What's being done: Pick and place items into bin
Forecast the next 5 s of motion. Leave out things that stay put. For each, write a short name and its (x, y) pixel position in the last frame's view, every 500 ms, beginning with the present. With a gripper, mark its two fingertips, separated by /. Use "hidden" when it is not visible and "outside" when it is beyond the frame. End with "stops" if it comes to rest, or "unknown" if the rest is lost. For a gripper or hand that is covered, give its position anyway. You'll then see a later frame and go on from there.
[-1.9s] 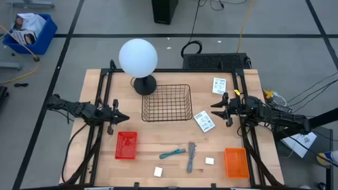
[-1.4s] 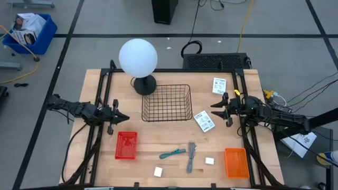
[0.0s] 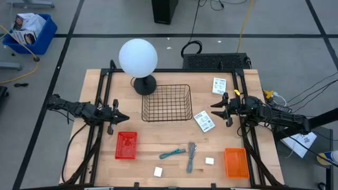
robot's left gripper: (130, 118)/(130, 119) (130, 118)/(130, 119) (130, 118)/(130, 119) (130, 116)/(130, 116) (117, 103)/(116, 104) (124, 109)/(124, 110) (139, 117)/(136, 125) (153, 142)/(150, 151) (154, 142)/(153, 149) stops
robot's right gripper: (211, 112)/(210, 107) (211, 112)/(211, 107) (215, 106)/(213, 102) (213, 113)/(211, 110) (208, 136)/(206, 130) (180, 151)/(179, 144) (182, 161)/(180, 151) (181, 158)/(179, 148) (180, 157)/(179, 147) (179, 153)/(179, 150) (175, 147)/(175, 146)

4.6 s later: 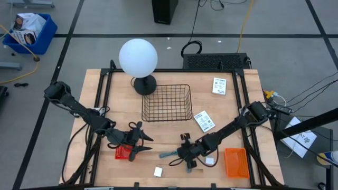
teal bundled cable: (172, 153) (166, 148) (162, 144) (160, 142) (159, 142) (159, 141) (156, 141) (143, 143) (129, 144) stops
robot's left gripper: (154, 141)/(153, 149) (154, 140)/(153, 147) (154, 139)/(153, 147) (154, 138)/(153, 146) (154, 139)/(153, 145) (154, 140)/(154, 141) (150, 141)/(150, 141) (135, 140)/(135, 141) (122, 141)/(122, 141) (119, 142)/(119, 142) (121, 138)/(121, 141)
robot's right gripper: (179, 152)/(179, 150) (173, 146)/(173, 146) (169, 143)/(169, 142) (166, 143)/(166, 142) (165, 141)/(165, 140) (165, 141)/(165, 140) (165, 143)/(165, 139) stops

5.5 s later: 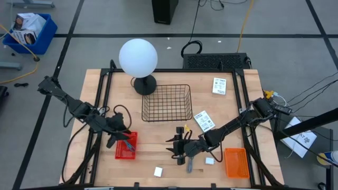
grey bundled cable: (191, 157) (191, 157) (191, 157) (190, 157) (186, 156) (182, 155) (178, 153) (173, 149) (169, 141) (167, 141) (165, 140)
robot's left gripper: (133, 134)/(132, 139) (143, 131)/(140, 138) (149, 136)/(148, 144) (150, 134)/(148, 142) (150, 134)/(148, 142) (150, 134)/(148, 142) (150, 134)/(148, 142) (150, 135)/(148, 143) (153, 133)/(152, 141) (157, 133)/(155, 141) (158, 135)/(158, 138)
robot's right gripper: (166, 148)/(166, 142) (184, 162)/(182, 157) (189, 157)/(186, 152) (193, 151)/(191, 148) (191, 151)/(188, 148) (188, 149)/(188, 149) (182, 150)/(182, 150) (182, 145)/(182, 145) (178, 138)/(178, 138) (175, 134)/(175, 134) (174, 134)/(174, 134)

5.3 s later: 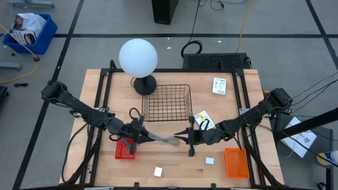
grey bundled cable: (164, 139) (143, 146) (127, 145) stops
robot's left gripper: (155, 139)/(155, 141) (133, 140)/(133, 141) (120, 143)/(120, 143) (118, 137)/(119, 138) (119, 134)/(121, 138) (125, 129)/(127, 135) (141, 132)/(138, 141) (153, 145)/(150, 155) (157, 153)/(153, 164) (159, 164)/(156, 175) (157, 169)/(154, 179)
robot's right gripper: (174, 135)/(174, 134) (174, 136)/(174, 132) (176, 135)/(176, 132) (176, 139)/(176, 136) (176, 138)/(176, 136) (177, 139)/(177, 136) (178, 140)/(178, 137) (178, 139)/(178, 136) (179, 137)/(179, 132) (179, 135)/(179, 131) (181, 132)/(182, 128)

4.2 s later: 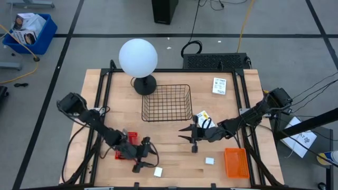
robot's left gripper: (157, 157)/(154, 167) (157, 167)/(154, 177) (159, 167)/(155, 177) (169, 160)/(167, 170) (164, 167)/(167, 171) (154, 160)/(159, 166) (159, 166)/(164, 170) (158, 170)/(164, 175) (154, 169)/(163, 177) (155, 169)/(163, 175) (159, 163)/(163, 168)
robot's right gripper: (178, 135)/(179, 131) (180, 133)/(181, 129) (181, 133)/(182, 129) (181, 135)/(181, 131) (182, 138)/(182, 134) (183, 140)/(183, 136) (188, 139)/(188, 135) (191, 147)/(191, 143) (192, 145)/(192, 141) (193, 146)/(193, 142) (193, 147)/(193, 144)

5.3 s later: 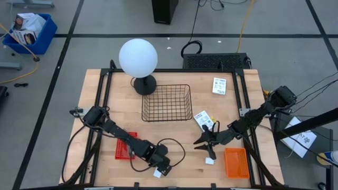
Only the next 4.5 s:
robot's left gripper: (159, 165)/(164, 169) (155, 170)/(163, 176) (152, 171)/(159, 177) (154, 168)/(158, 176) (159, 167)/(157, 177) (159, 170)/(156, 179) (161, 170)/(158, 179) (160, 171)/(156, 179) (162, 170)/(157, 179) (163, 170)/(159, 179)

